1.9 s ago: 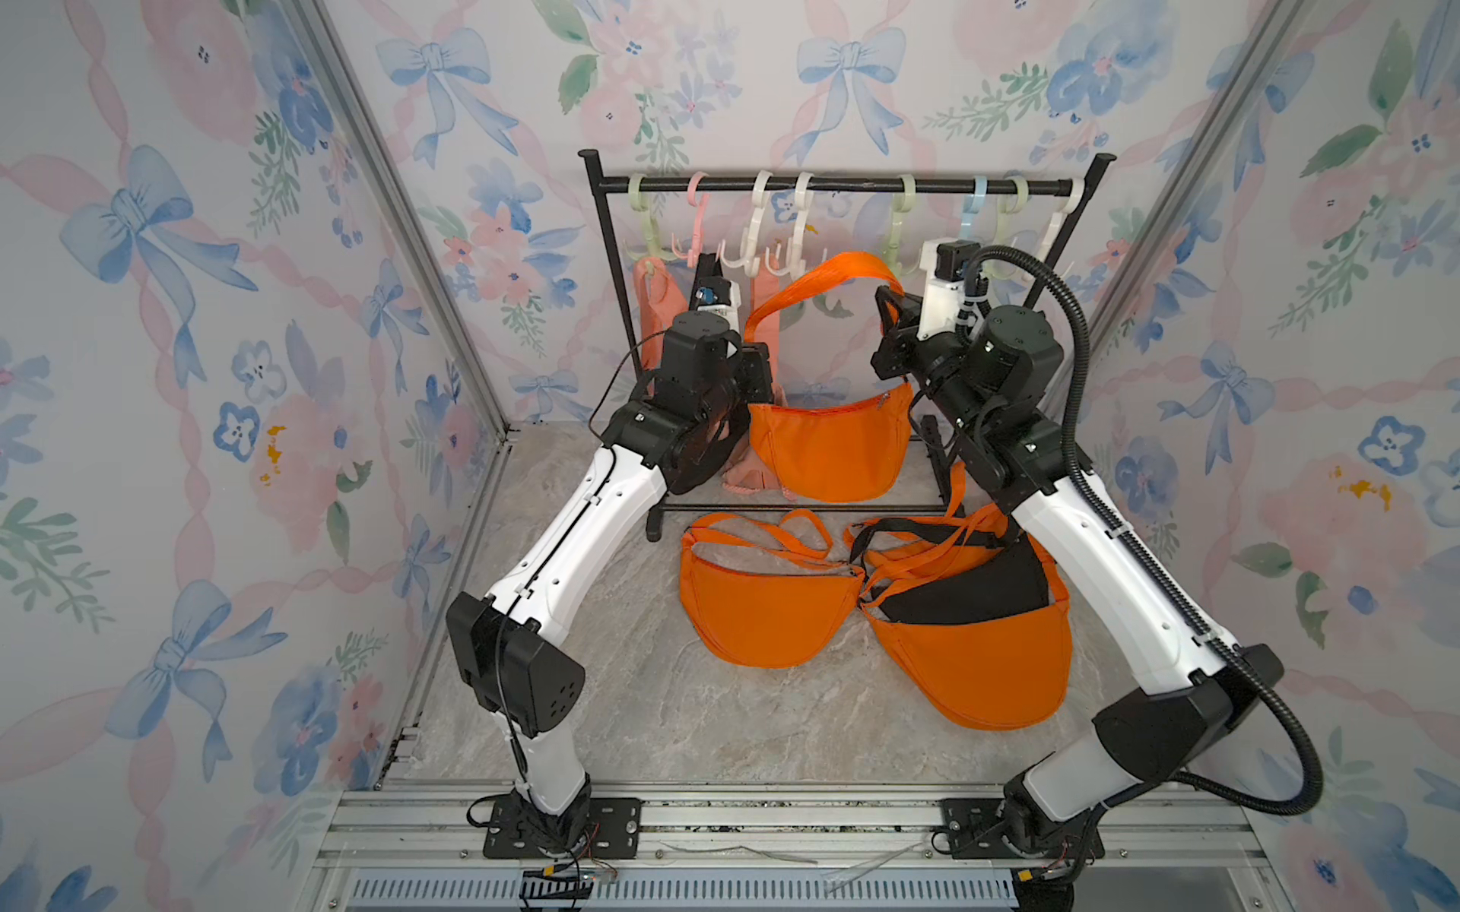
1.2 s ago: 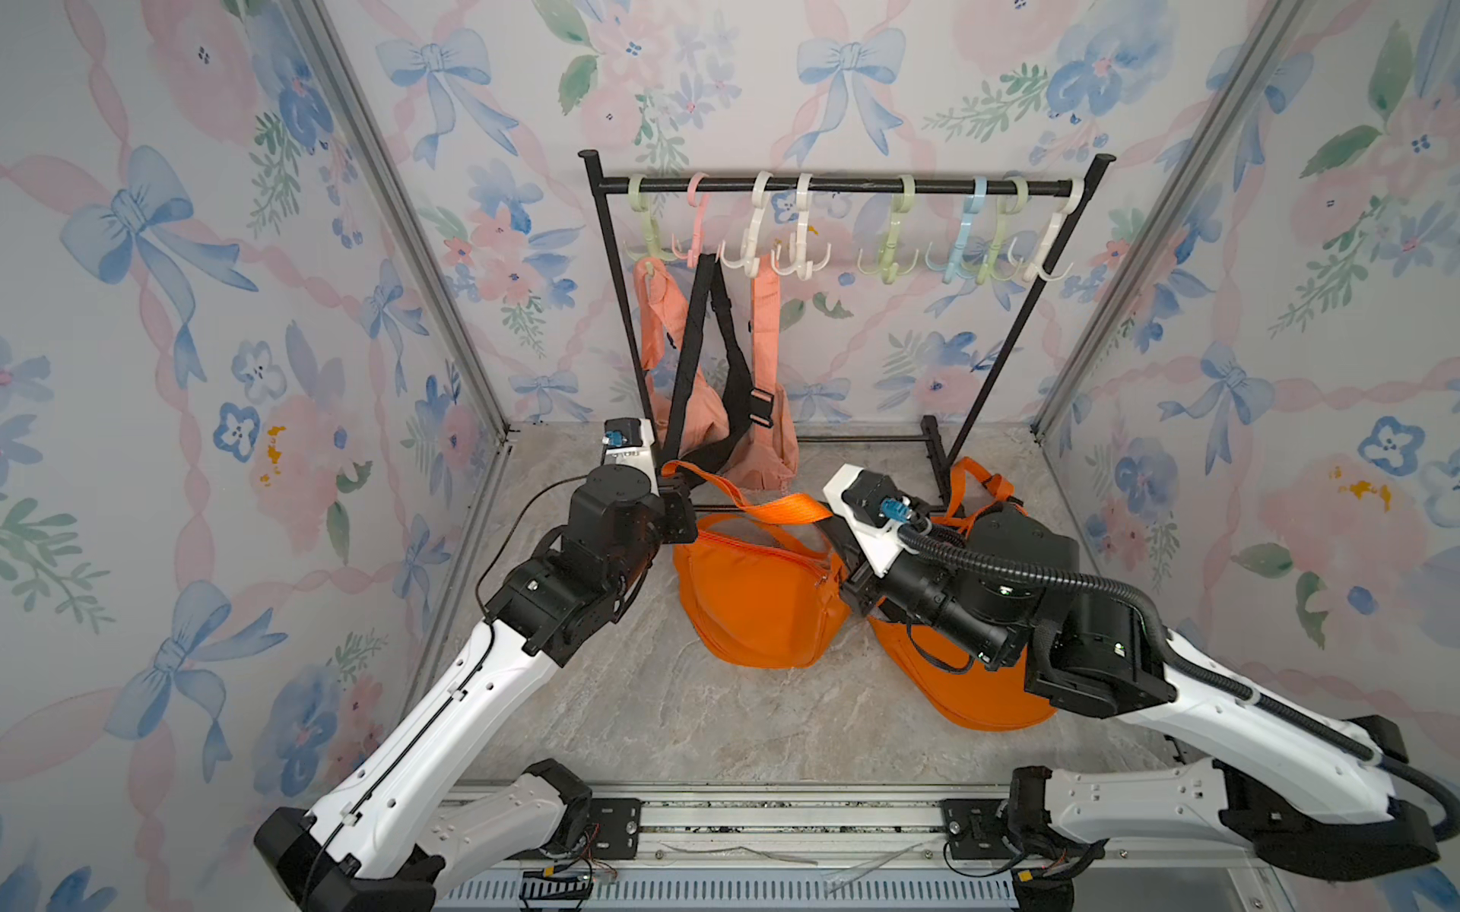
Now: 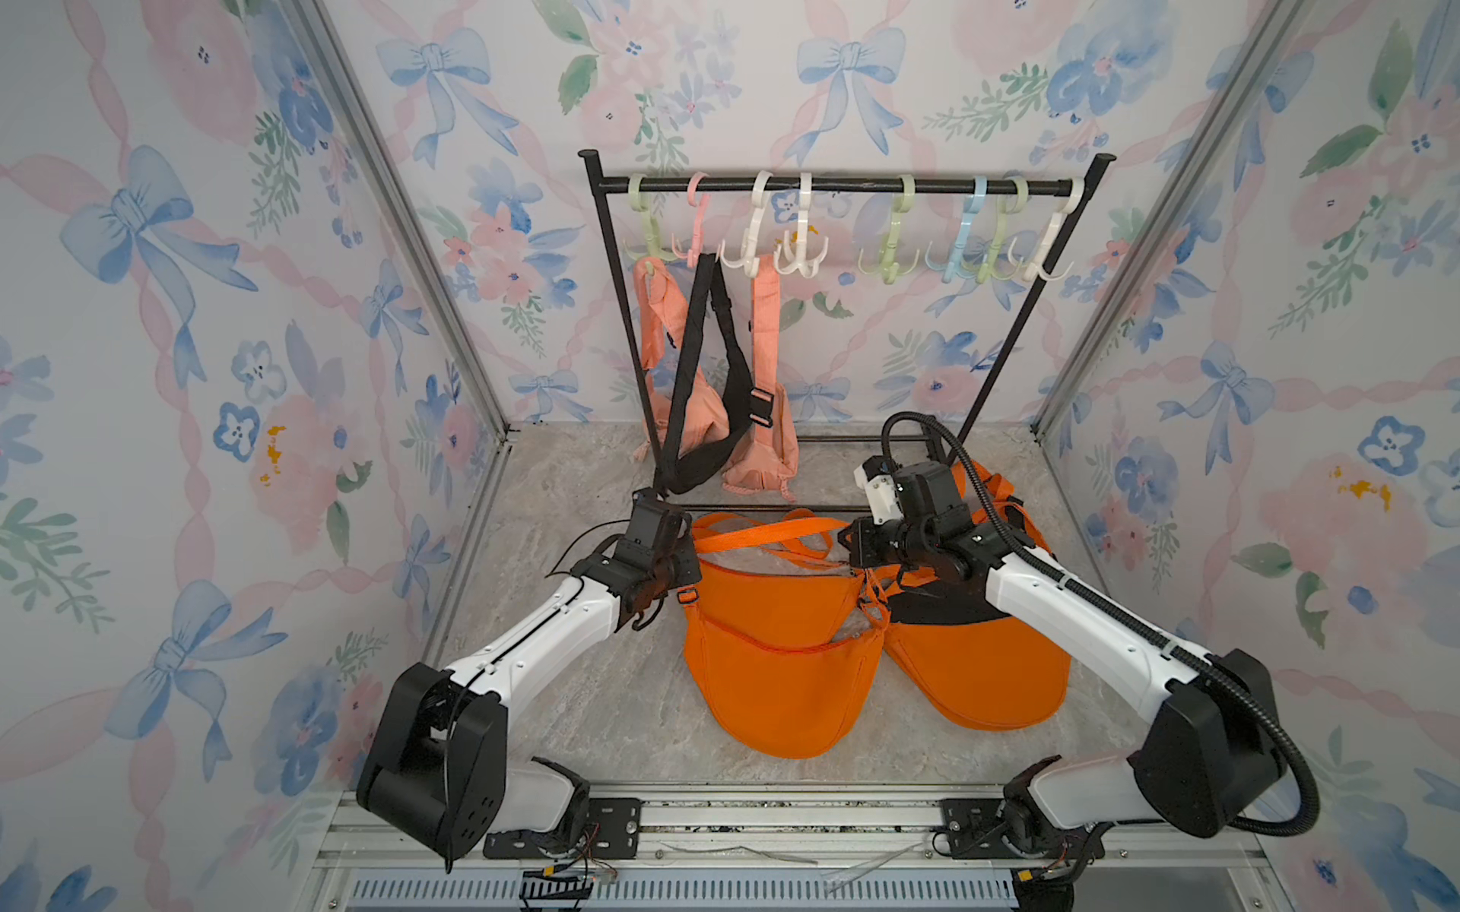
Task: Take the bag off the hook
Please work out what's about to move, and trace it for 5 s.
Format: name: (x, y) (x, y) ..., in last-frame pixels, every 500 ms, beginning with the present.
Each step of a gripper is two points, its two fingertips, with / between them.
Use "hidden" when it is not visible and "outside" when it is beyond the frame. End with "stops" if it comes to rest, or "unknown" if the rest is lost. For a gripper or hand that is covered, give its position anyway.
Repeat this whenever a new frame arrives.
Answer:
pink waist bag: (762, 424) (762, 424) (762, 424) (762, 424) (762, 424) (762, 424) (762, 424) (767, 426) (754, 423) (723, 417) (714, 414)
white plastic hook: (751, 230) (751, 230) (751, 230) (751, 230) (751, 230) (751, 230) (751, 230) (751, 230) (741, 227) (720, 224) (702, 224)
pink plastic hook: (696, 221) (696, 221) (696, 221) (696, 221) (696, 221) (696, 221) (696, 221) (696, 221) (696, 221) (679, 221) (660, 221)
robot's left gripper: (678, 561)/(679, 561) (688, 560)/(690, 560) (674, 573)/(681, 570) (644, 592)/(689, 569) (632, 556)/(684, 532) (674, 477)/(732, 465) (746, 390)/(788, 385) (776, 355)/(782, 355) (735, 354)/(737, 354) (681, 338)/(682, 338) (672, 351)/(673, 351)
robot's right gripper: (843, 536)/(844, 536) (845, 535)/(846, 535) (854, 539)/(866, 540) (853, 537)/(888, 542) (874, 507)/(925, 512) (902, 496)/(958, 499) (906, 518)/(961, 517) (894, 515)/(942, 513) (873, 491)/(916, 489) (811, 427)/(853, 422) (745, 393)/(768, 387)

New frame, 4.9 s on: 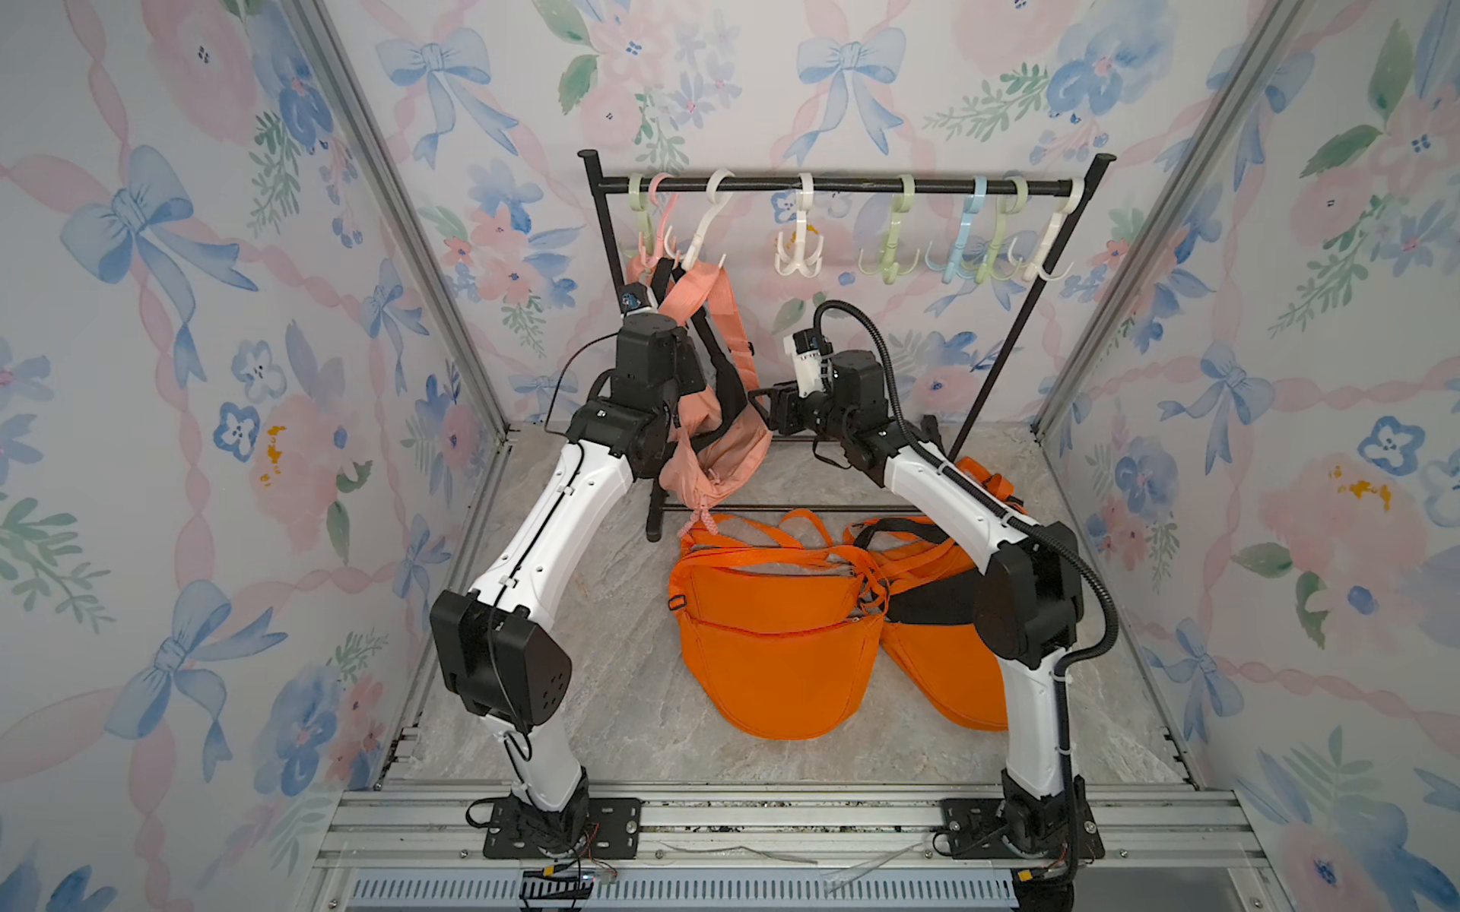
pink waist bag: (716, 413) (703, 420) (707, 424) (750, 420) (774, 396) (788, 391) (778, 413) (726, 471) (628, 531) (611, 555) (610, 560)
white plastic hook: (705, 223) (687, 226) (689, 226) (712, 228) (737, 228) (751, 228) stops
robot's left gripper: (673, 349)/(674, 349) (659, 351)/(660, 351) (661, 356)/(662, 355) (710, 348)/(711, 348) (742, 321)/(743, 320) (750, 303)/(751, 302) (722, 331)/(723, 331) (641, 378)/(642, 378) (488, 411)/(490, 410) (515, 453)/(517, 452) (504, 478)/(531, 465)
robot's right gripper: (750, 395)/(774, 388) (734, 369)/(746, 368) (757, 381)/(759, 381) (843, 367)/(845, 367) (865, 349)/(866, 349) (857, 331)/(858, 331) (844, 354)/(845, 354) (812, 416)/(814, 415) (692, 509)/(693, 508) (657, 548)/(659, 547) (680, 548)/(681, 547)

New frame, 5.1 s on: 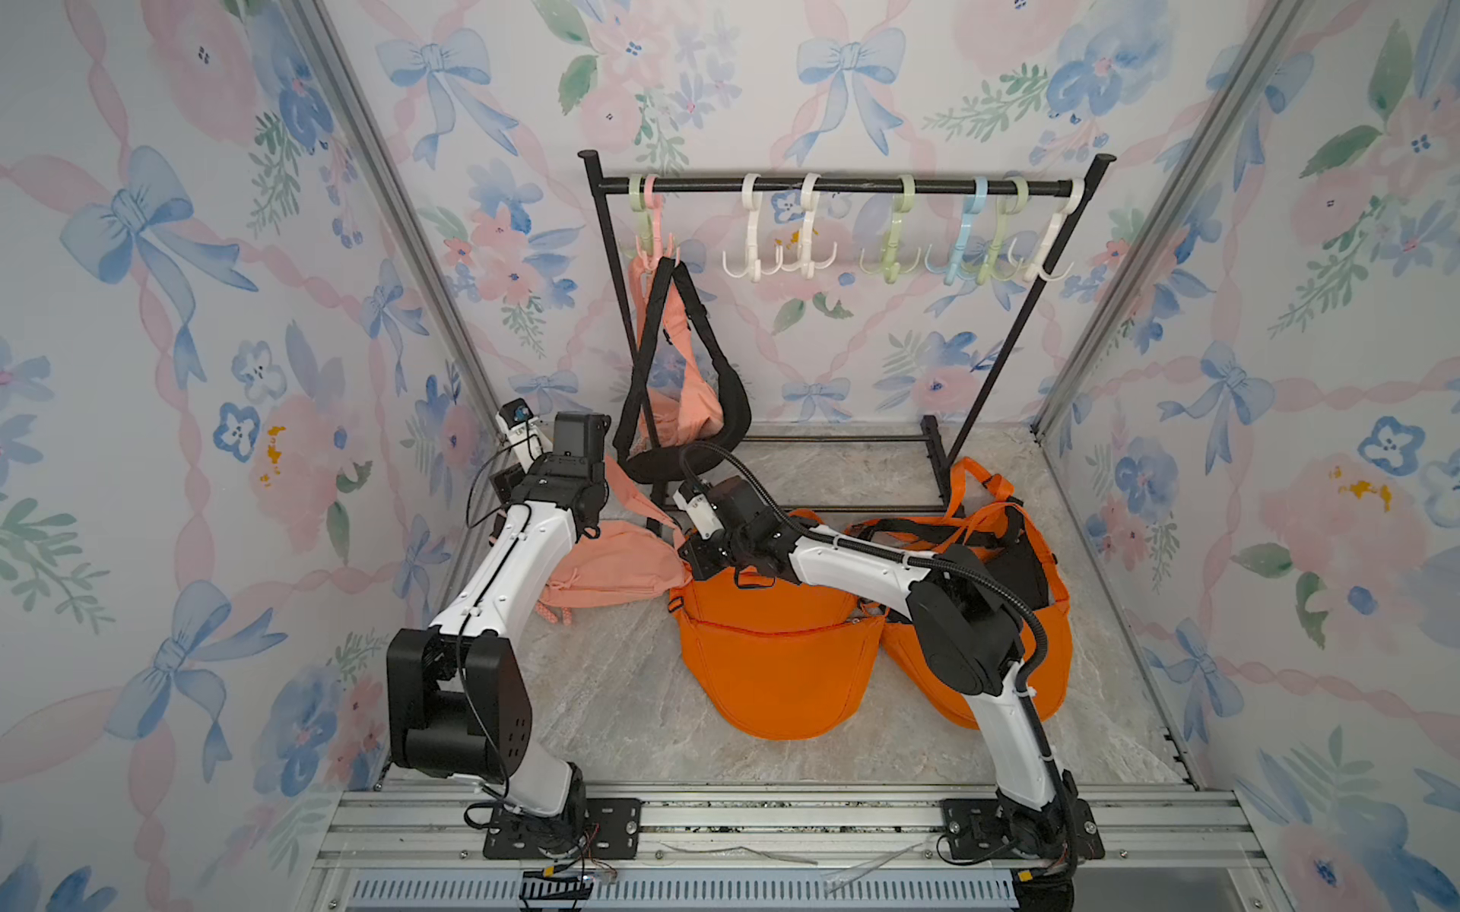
black crescent bag: (684, 410) (684, 410) (684, 410) (684, 410) (684, 410) (684, 410) (685, 412) (686, 414) (681, 423) (673, 430) (664, 435)
robot's left gripper: (496, 484)/(541, 461) (496, 494)/(551, 465) (492, 486)/(550, 451) (522, 537)/(575, 504) (568, 477)/(625, 453) (595, 407)/(653, 391) (643, 376)/(647, 376) (624, 359)/(625, 359) (615, 355)/(617, 355) (606, 353)/(607, 352) (593, 354)/(594, 353)
robot's right gripper: (678, 554)/(680, 553) (677, 570)/(696, 562) (704, 515)/(735, 505) (705, 521)/(740, 510) (735, 503)/(763, 495) (774, 500)/(806, 492) (783, 488)/(814, 482) (743, 408)/(778, 398) (716, 361)/(749, 350) (708, 350)/(732, 342) (693, 363)/(700, 361)

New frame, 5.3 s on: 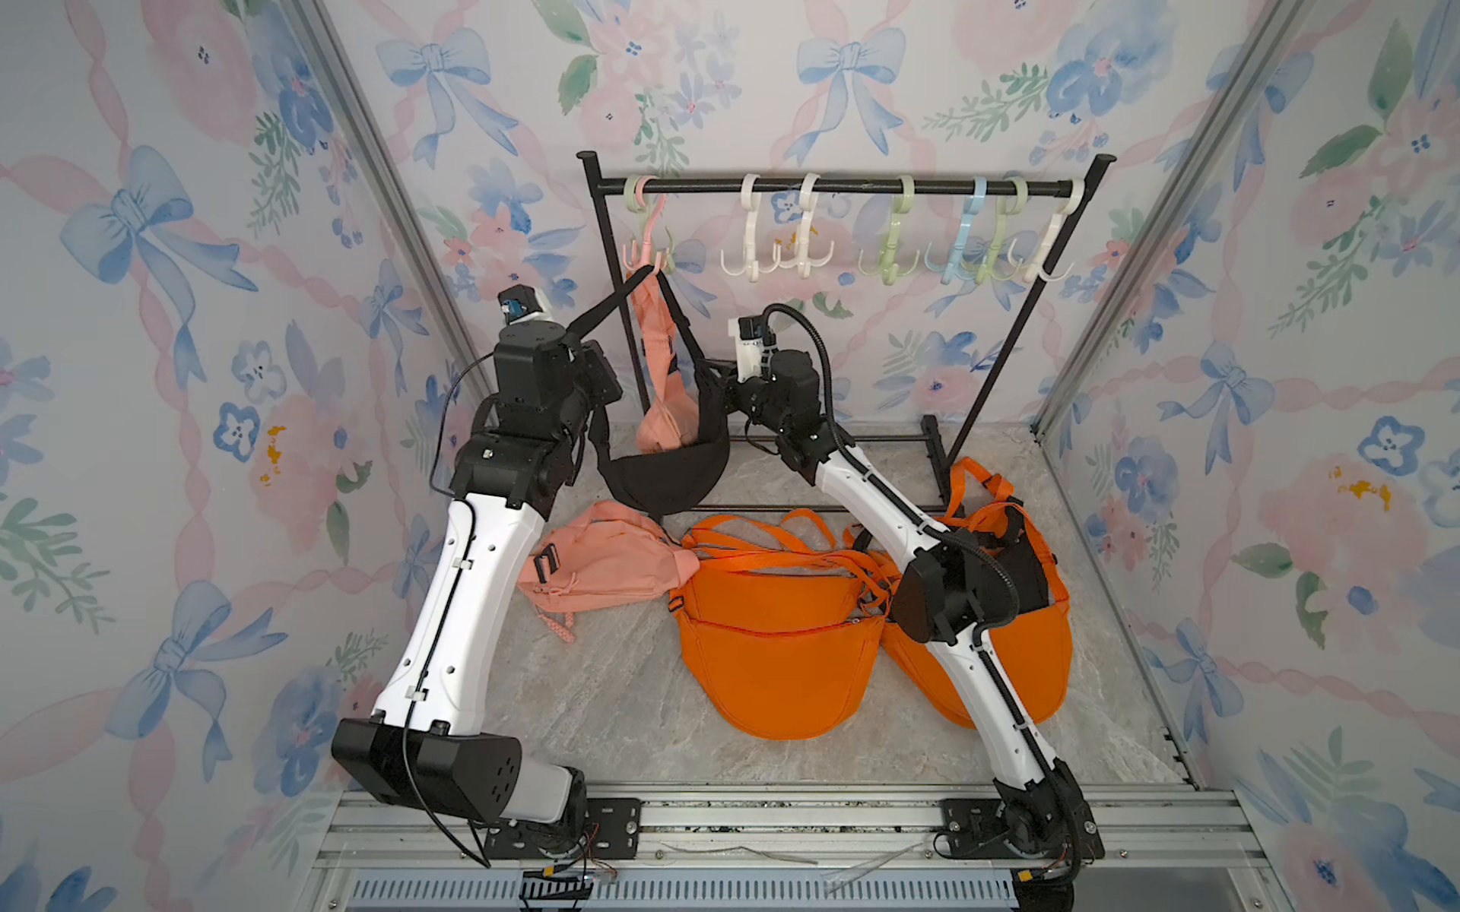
black crescent bag: (662, 438) (676, 422) (683, 410) (693, 394) (725, 376) (756, 384) (759, 430) (678, 556) (617, 640) stops
robot's left gripper: (587, 355)/(588, 354) (601, 346)/(603, 345) (617, 317)/(618, 316) (648, 288)/(650, 287) (710, 268)/(711, 268) (744, 262)/(746, 262) (673, 322)/(674, 322) (517, 448)/(518, 447) (468, 526)/(469, 525) (506, 554)/(507, 553) (490, 537)/(537, 501)
robot's right gripper: (695, 363)/(698, 363) (707, 337)/(709, 337) (712, 324)/(715, 323) (728, 309)/(731, 309) (781, 292)/(783, 292) (830, 274)/(832, 274) (827, 327)/(830, 326) (695, 485)/(697, 482) (624, 568)/(626, 566) (640, 568)/(641, 567) (647, 532)/(649, 532)

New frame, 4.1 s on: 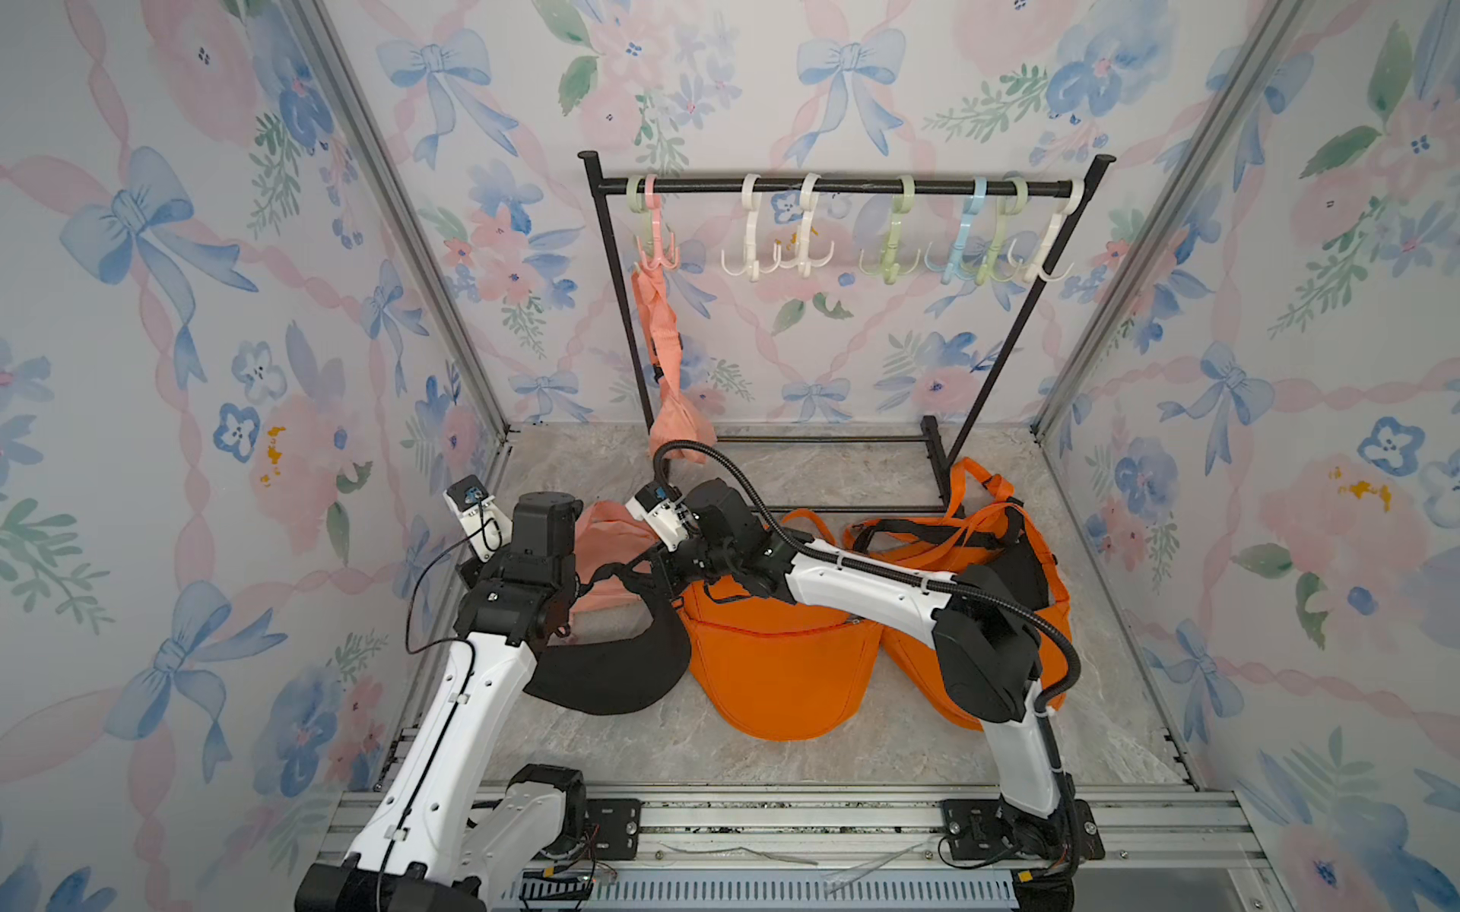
black crescent bag: (607, 654) (608, 644) (608, 635) (609, 625) (601, 631) (598, 634) stops
pink sling bag with black buckle: (673, 383) (673, 383) (673, 383) (673, 383) (673, 383) (673, 383) (651, 387) (614, 393) (577, 399) (623, 429) (618, 422)
pink plastic hook: (655, 223) (655, 223) (655, 223) (655, 223) (655, 223) (655, 223) (649, 223) (639, 223) (630, 223) stops
robot's left gripper: (475, 543)/(476, 542) (512, 551)/(513, 550) (489, 533)/(539, 494) (510, 507)/(565, 470) (601, 450)/(658, 430) (668, 389)/(699, 381) (684, 380)/(686, 379) (586, 351)/(587, 350) (562, 362)/(563, 362) (573, 348)/(575, 347) (576, 353)/(578, 352)
robot's right gripper: (622, 572)/(624, 571) (638, 560)/(639, 560) (649, 532)/(651, 532) (652, 531)/(676, 529) (733, 456)/(758, 458) (761, 464)/(786, 469) (755, 447)/(781, 452) (716, 389)/(748, 391) (642, 382)/(670, 376) (642, 377)/(656, 374) (662, 361)/(662, 361)

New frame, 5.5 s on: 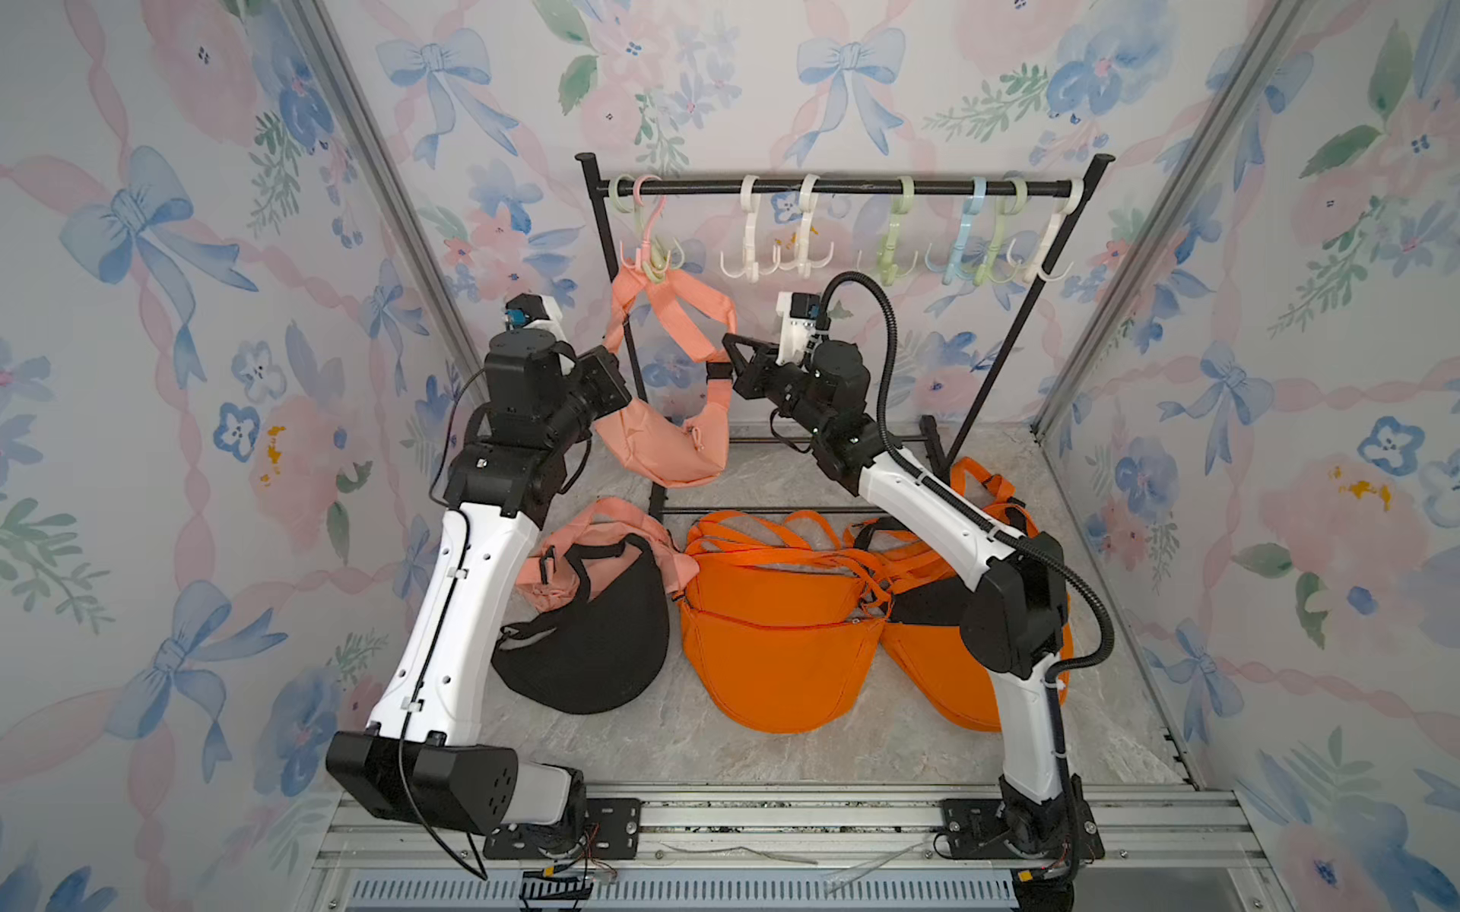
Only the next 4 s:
pink sling bag with black buckle: (668, 404) (675, 390) (654, 389) (676, 387) (692, 398) (685, 413) (715, 422) (745, 421) (681, 416)
white plastic hook: (751, 233) (762, 233) (771, 233) (771, 233) (773, 233) (773, 233) (788, 233) (850, 233) (857, 235)
pink plastic hook: (646, 226) (681, 226) (694, 226) (675, 227) (692, 228) (693, 228) (729, 226) (800, 221) (730, 229)
green plastic hook: (643, 233) (677, 234) (690, 235) (664, 233) (679, 234) (684, 235) (718, 234) (774, 234) (707, 243)
robot's left gripper: (615, 361)/(616, 360) (712, 338)/(713, 337) (625, 293)/(627, 293) (690, 322)/(692, 322) (688, 410)/(689, 410) (680, 415)/(681, 414) (745, 449)/(746, 449) (716, 435)/(717, 435) (631, 413)/(632, 412)
robot's right gripper: (727, 336)/(728, 336) (779, 328)/(780, 328) (743, 331)/(770, 336) (725, 313)/(747, 313) (695, 289)/(716, 285) (693, 288)/(720, 285) (703, 266)/(741, 268) (779, 230)/(816, 239) (813, 266)/(855, 278)

